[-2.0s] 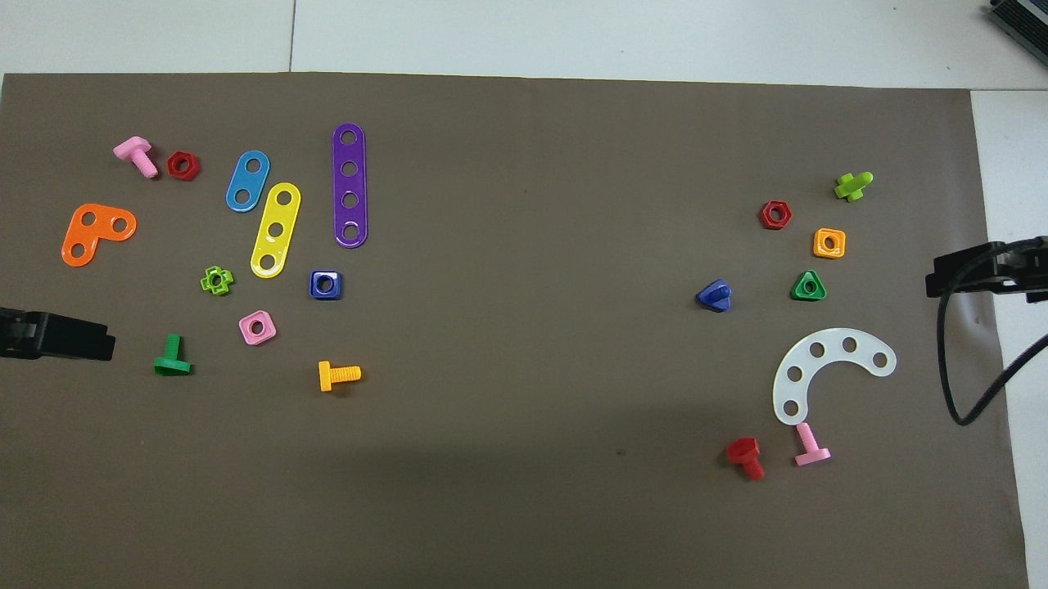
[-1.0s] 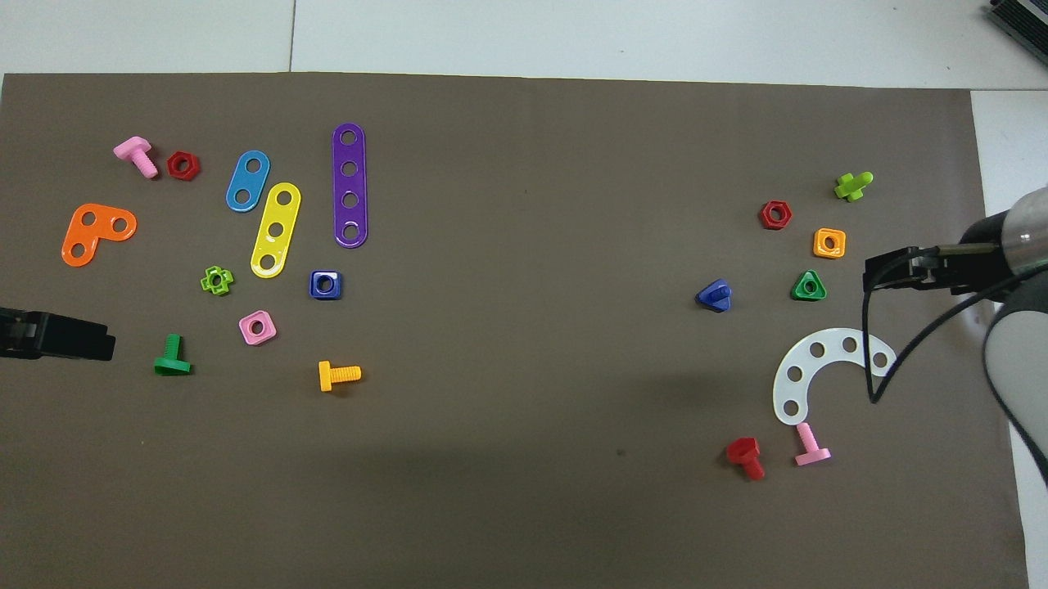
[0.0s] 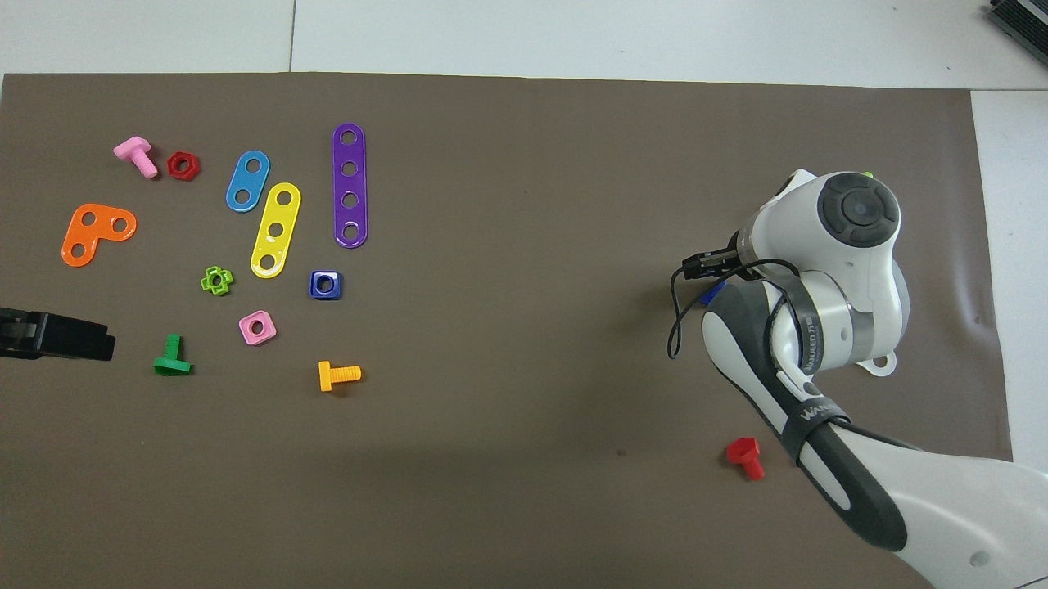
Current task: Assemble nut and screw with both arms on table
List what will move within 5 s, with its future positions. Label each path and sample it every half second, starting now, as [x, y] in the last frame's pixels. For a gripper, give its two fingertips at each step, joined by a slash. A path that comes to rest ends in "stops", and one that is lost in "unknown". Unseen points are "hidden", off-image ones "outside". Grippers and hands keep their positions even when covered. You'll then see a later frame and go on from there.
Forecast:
blue triangular-head screw: [714, 296] [714, 296] [714, 296] [716, 296] [717, 278] [611, 254] hidden hidden [493, 276] stops
robot's left gripper: [101, 347]/outside [101, 347]/outside [101, 347]/outside [101, 347]/outside [101, 347]/outside [101, 347]/outside [101, 347]/outside [101, 347]/outside [101, 347]/outside [99, 339]/outside [154, 336]/[65, 334]
robot's right gripper: [753, 261]/[697, 269] [738, 289]/[706, 295] [734, 280]/[705, 286] [724, 287]/[713, 289] [725, 268]/[714, 270] [625, 241]/[613, 241] [525, 269]/[513, 268] [500, 270]/[487, 268] [544, 246]/[485, 239] [729, 200]/[657, 186] [911, 246]/[823, 236]

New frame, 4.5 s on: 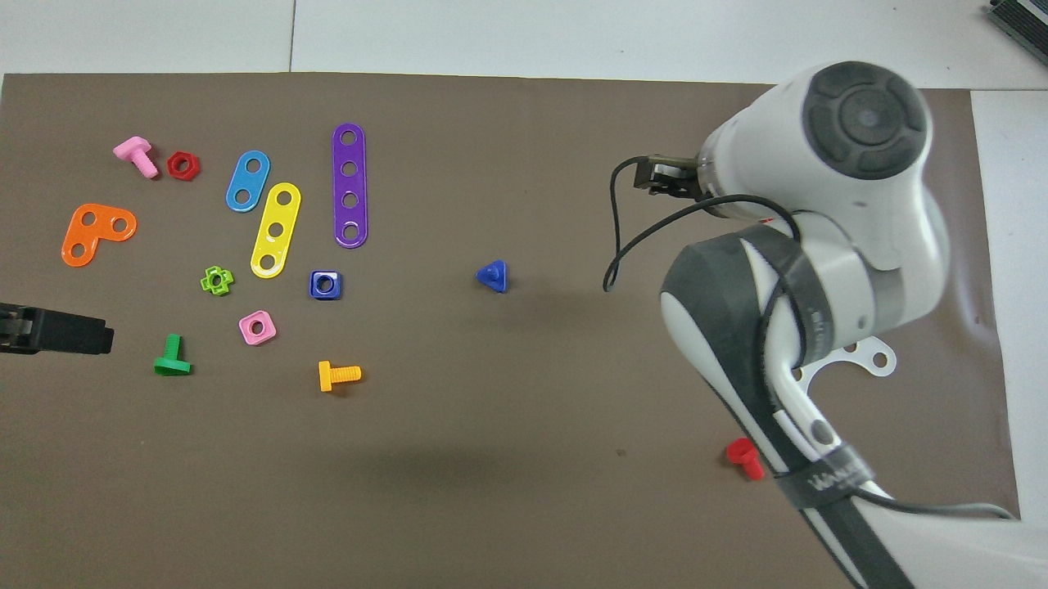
blue square nut: [326, 285] [326, 285] [326, 285] [326, 285] [326, 285] [326, 285] [326, 284] [330, 278] [411, 260] [496, 274] [494, 278]
robot's left gripper: [99, 340]/outside [151, 338]/[61, 335] [271, 264]/[204, 270] [330, 259]/[278, 263] [347, 280]/[303, 280] [344, 280]/[299, 279] [343, 280]/[305, 280] [338, 273]/[309, 271] [433, 254]/[403, 256] [507, 267]/[478, 269] [503, 272]/[475, 274]
robot's right gripper: [724, 200]/[652, 186] [908, 244]/[821, 233] [997, 305]/[911, 296] outside/[978, 306] outside/[983, 294] [1044, 299]/[949, 294] stops

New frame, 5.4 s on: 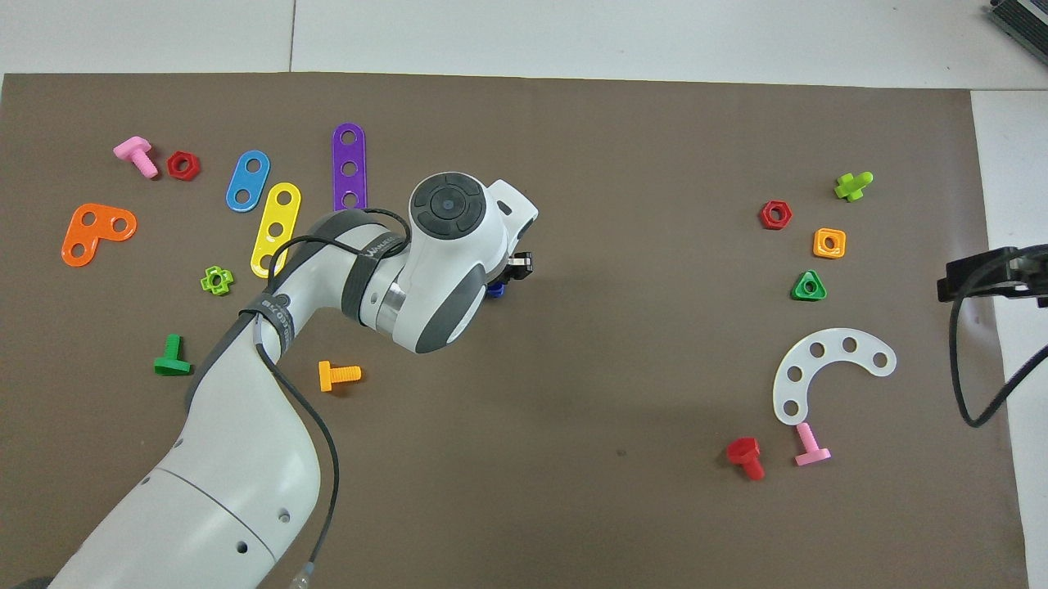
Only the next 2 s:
robot's left gripper: [503, 273]/[474, 275] [498, 242]/[438, 249] [341, 201]/[269, 209] [175, 244]/[100, 244] [119, 276]/[26, 274]

